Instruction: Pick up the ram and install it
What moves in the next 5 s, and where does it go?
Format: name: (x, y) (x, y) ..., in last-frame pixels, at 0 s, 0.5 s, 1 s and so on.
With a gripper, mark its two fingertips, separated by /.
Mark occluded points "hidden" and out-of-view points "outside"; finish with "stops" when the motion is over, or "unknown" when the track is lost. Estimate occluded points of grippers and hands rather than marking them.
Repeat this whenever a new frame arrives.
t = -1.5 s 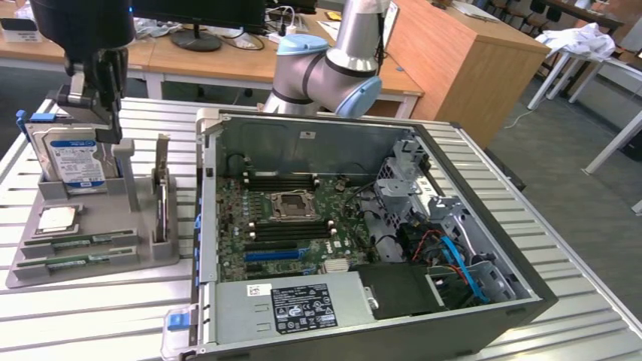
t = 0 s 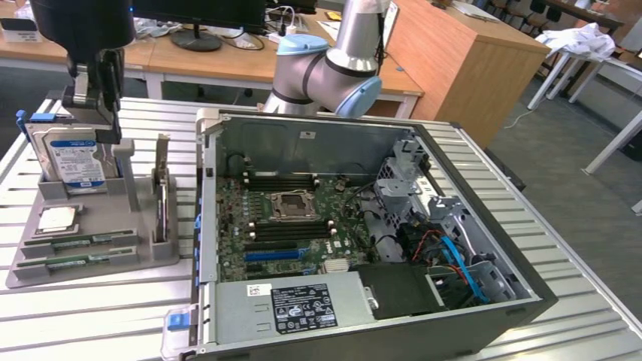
gripper: (110, 141)/(110, 141) (110, 141)/(110, 141) (110, 141)/(110, 142) (110, 142)/(110, 142) (110, 141)/(110, 142) (111, 137)/(108, 147) (111, 135)/(108, 148) (110, 136)/(106, 150) stops

